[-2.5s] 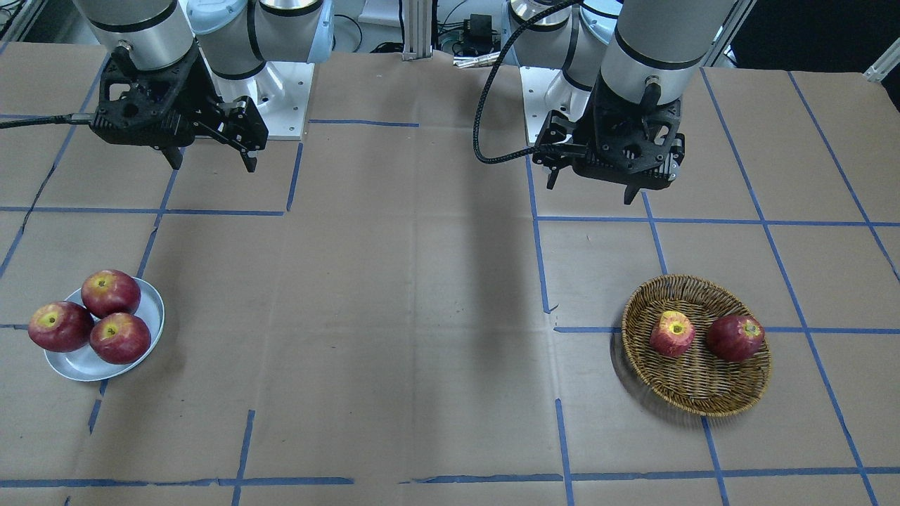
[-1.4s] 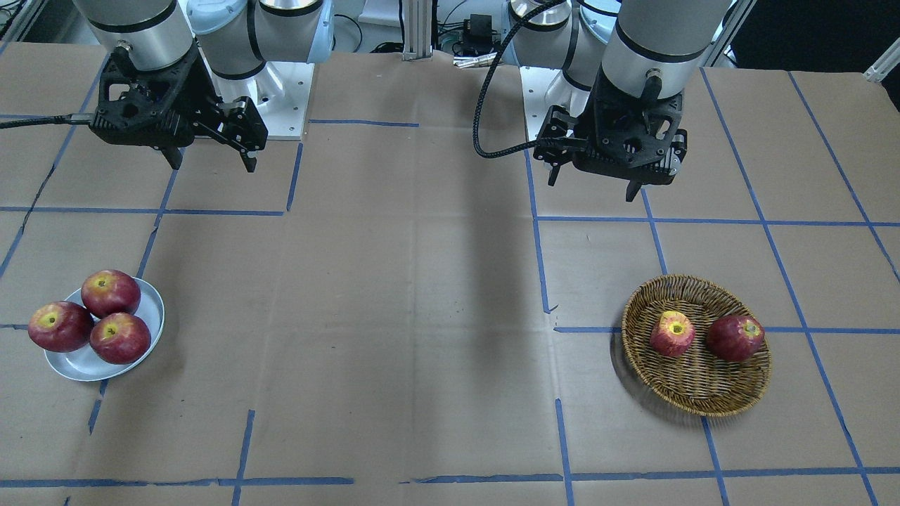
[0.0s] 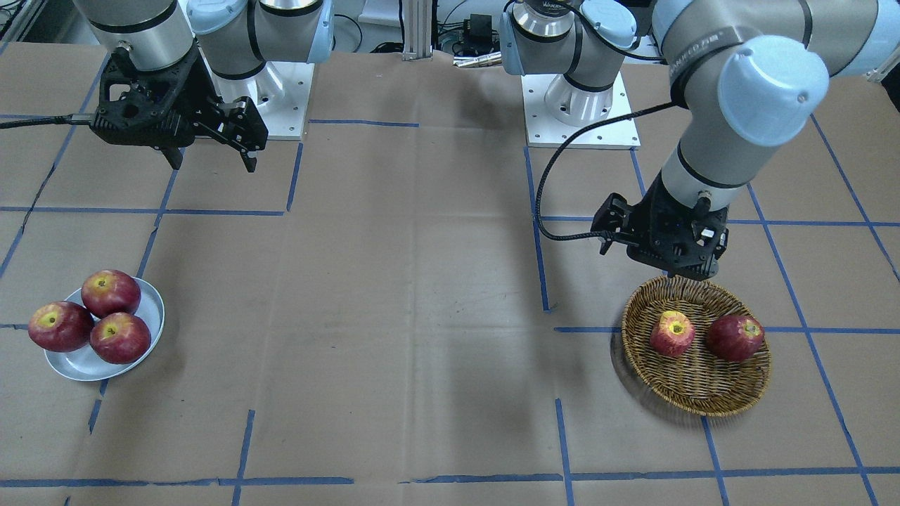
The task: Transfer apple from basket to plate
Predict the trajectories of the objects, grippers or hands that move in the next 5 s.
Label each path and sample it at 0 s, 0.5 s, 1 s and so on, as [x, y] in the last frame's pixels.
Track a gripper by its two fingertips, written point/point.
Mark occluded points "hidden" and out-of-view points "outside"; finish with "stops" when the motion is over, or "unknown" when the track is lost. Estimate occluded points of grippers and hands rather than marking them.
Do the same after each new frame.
red-yellow apple: [672, 333] [672, 334] [672, 335] [670, 336] [659, 335] hidden hidden hidden hidden [409, 333] [409, 333]
robot's left gripper: [668, 271]/[607, 250] [704, 306]/[651, 286] [702, 331]/[652, 313] [693, 346]/[647, 330] [676, 344]/[649, 334] [597, 322]/[565, 315] [476, 312]/[446, 309] [426, 324]/[398, 322] [426, 329]/[399, 325] [424, 335]/[396, 331] [431, 337]/[392, 332]

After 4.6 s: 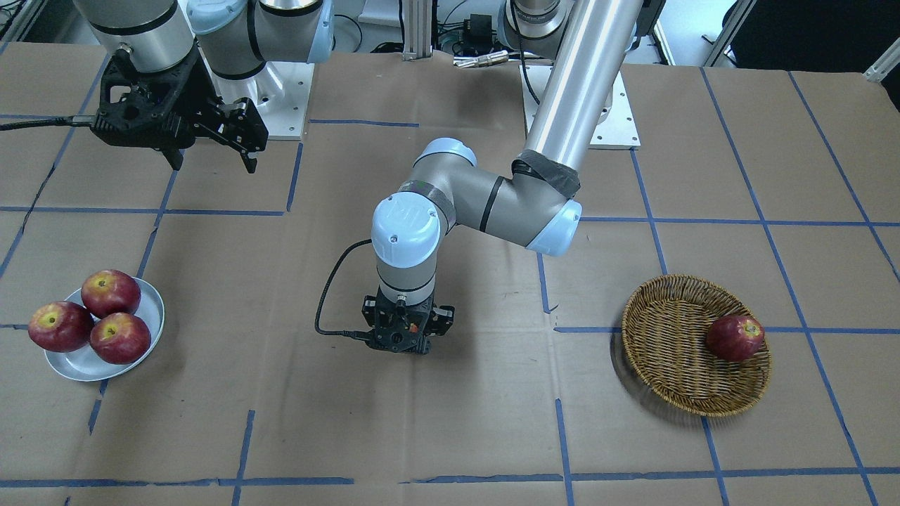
red-yellow apple: [409, 333] [409, 333] [409, 333] [409, 333] [409, 333] [409, 333] [409, 333] [409, 333] [409, 333] [409, 333] [390, 326]
robot's left gripper: [424, 336]/[396, 332] [433, 337]/[391, 332] [445, 323]/[391, 317] [527, 265]/[465, 259] [619, 197]/[551, 189] [632, 173]/[562, 166] [630, 173]/[560, 166] [613, 174]/[545, 166] [615, 173]/[547, 165] stops
robot's right gripper: [251, 168]/[183, 166] [251, 168]/[183, 166] [251, 168]/[184, 166] [251, 168]/[184, 166] [254, 176]/[186, 172] [323, 204]/[258, 199] [406, 246]/[345, 241] [430, 293]/[375, 288] [429, 324]/[377, 318] [437, 337]/[387, 332] [428, 338]/[395, 335]

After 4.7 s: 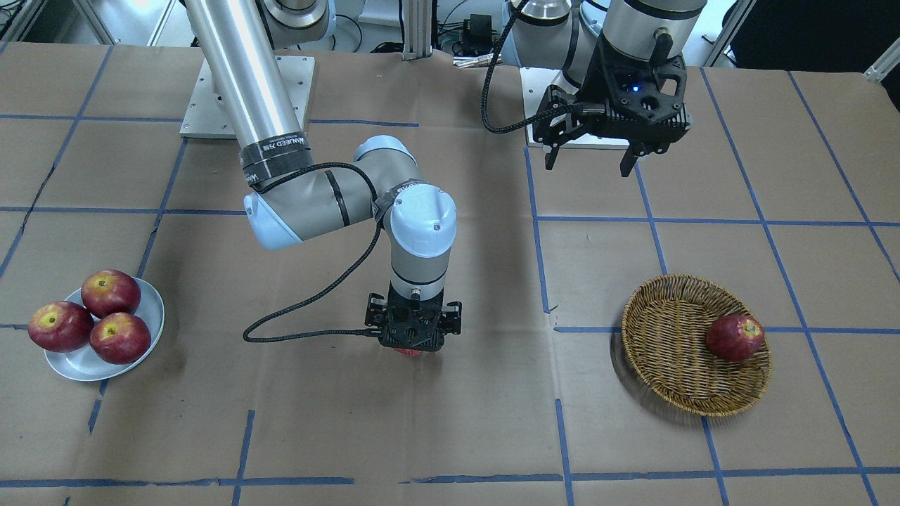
red-yellow apple: [409, 333] [378, 322] [340, 310] [204, 286] [105, 278] [59, 294] [63, 307] [70, 309] stops
robot's right gripper: [436, 338]/[389, 334] [424, 336]/[395, 333] [361, 315]/[330, 312] [208, 286]/[174, 283] [118, 272]/[83, 271] [92, 297]/[58, 298] [97, 311]/[64, 312] [103, 311]/[68, 313] [96, 296]/[33, 298] [127, 228]/[57, 229] [235, 193]/[167, 193]

